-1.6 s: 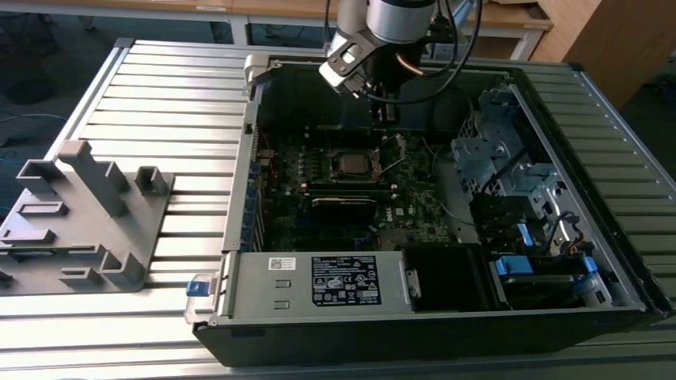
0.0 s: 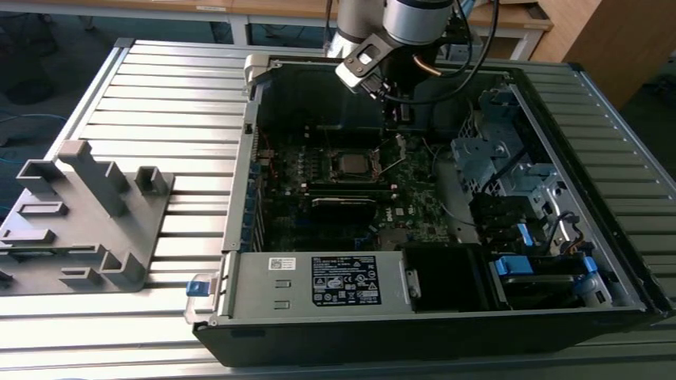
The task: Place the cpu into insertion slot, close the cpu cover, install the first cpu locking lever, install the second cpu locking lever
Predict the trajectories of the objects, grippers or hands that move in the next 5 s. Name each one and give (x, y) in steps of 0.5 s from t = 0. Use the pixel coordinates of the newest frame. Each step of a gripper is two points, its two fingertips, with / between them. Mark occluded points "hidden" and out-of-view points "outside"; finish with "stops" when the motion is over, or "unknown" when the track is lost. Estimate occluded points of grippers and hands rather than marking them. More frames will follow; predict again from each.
gripper: (388, 139)/(388, 139) (388, 139)/(388, 139) (391, 139)/(391, 139) (392, 139)/(392, 139) (392, 139)/(392, 139) (393, 139)/(393, 139) (394, 139)/(394, 139) (394, 139)/(394, 139) (398, 139)/(398, 139) (403, 139)/(403, 139) (410, 140)/(410, 139)

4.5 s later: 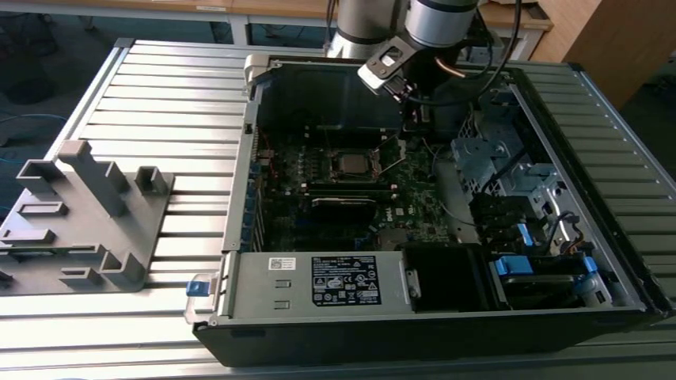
metal CPU socket cover: (391, 153) (391, 153) (391, 153) (391, 153) (391, 153) (391, 153) (391, 153) (390, 153) (387, 151) (382, 150) (372, 152)
gripper: (403, 139)/(403, 139) (410, 140)/(410, 139) (414, 140)/(414, 140) (416, 140)/(416, 140) (417, 143)/(417, 142) (415, 146)/(415, 146) (415, 149)/(414, 148) (413, 149)/(413, 148) (407, 149)/(407, 149) (396, 149)/(396, 148) (385, 148)/(385, 148)

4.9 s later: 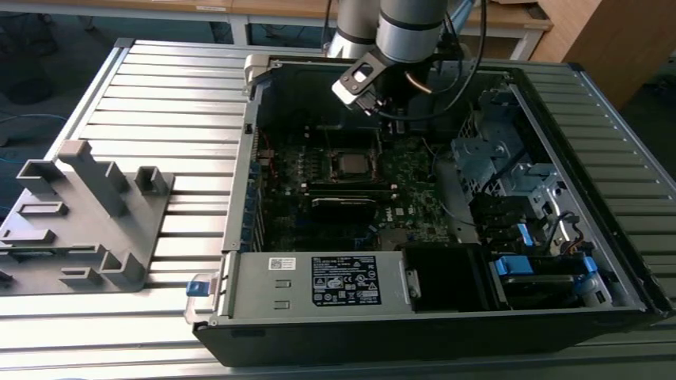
metal CPU socket cover: (377, 149) (355, 161) stops
gripper: (387, 148)/(387, 148) (380, 148)/(380, 148) (380, 148)/(380, 148) (377, 148)/(377, 148) (376, 149)/(376, 148) (368, 149)/(368, 149) (360, 151)/(360, 150) (358, 153)/(358, 153) stops

